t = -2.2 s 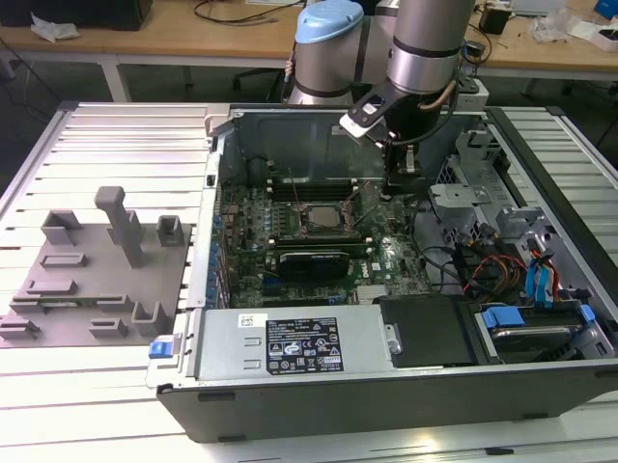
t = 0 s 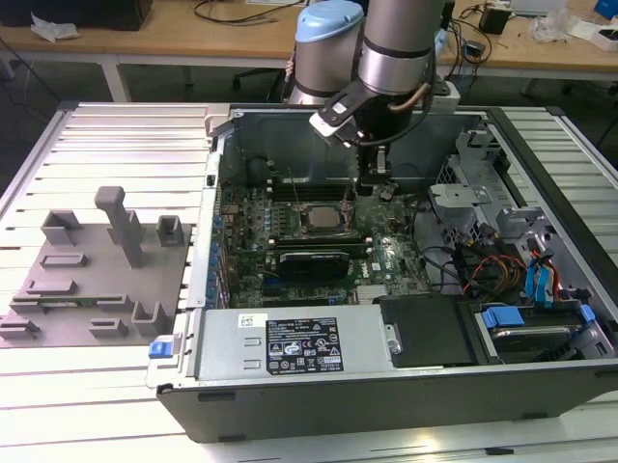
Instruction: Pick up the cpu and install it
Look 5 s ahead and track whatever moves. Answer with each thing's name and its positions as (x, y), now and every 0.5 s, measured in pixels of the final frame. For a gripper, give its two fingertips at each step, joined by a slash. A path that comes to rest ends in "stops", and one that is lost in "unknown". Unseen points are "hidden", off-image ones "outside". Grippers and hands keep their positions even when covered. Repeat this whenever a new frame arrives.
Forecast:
metal CPU socket load plate: (348, 204) (342, 207) (337, 210) (331, 213) (326, 216) stops
gripper: (360, 195)/(360, 195) (350, 195)/(350, 195) (348, 195)/(348, 195) (344, 195)/(344, 195) (339, 198)/(339, 198) (335, 205)/(335, 205) (330, 207)/(330, 207) stops

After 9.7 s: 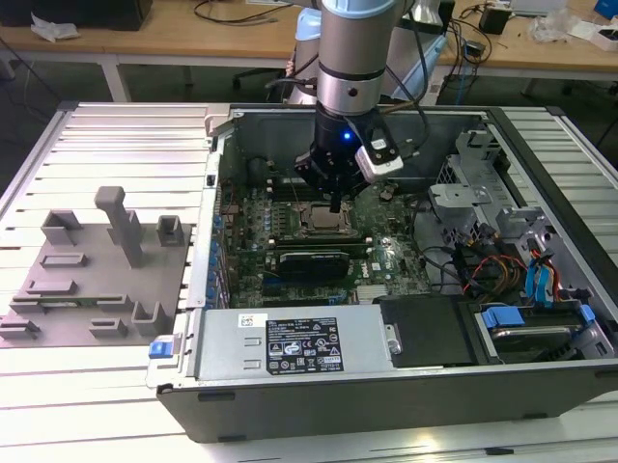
gripper: (334, 211)/(334, 211) (331, 211)/(331, 211) (321, 213)/(320, 213) (313, 217)/(312, 217) (309, 219)/(309, 219) stops

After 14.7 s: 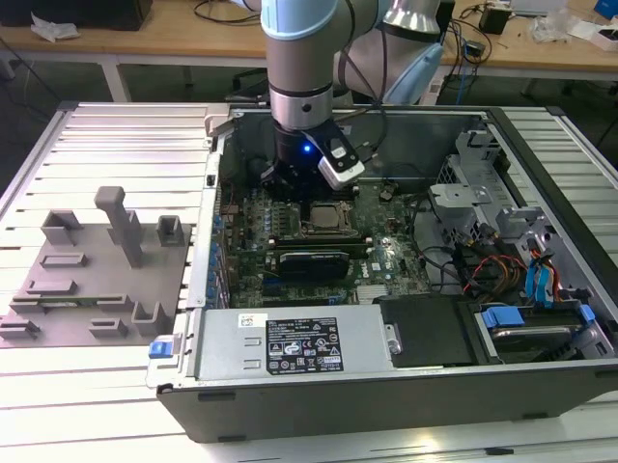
gripper: (305, 217)/(305, 217) (306, 210)/(305, 210) (310, 208)/(309, 208) (324, 208)/(324, 208) (329, 207)/(329, 207) (330, 201)/(330, 201) (330, 201)/(330, 201) (330, 201)/(330, 201) (330, 201)/(330, 201) (313, 201)/(312, 201) (305, 201)/(304, 201)

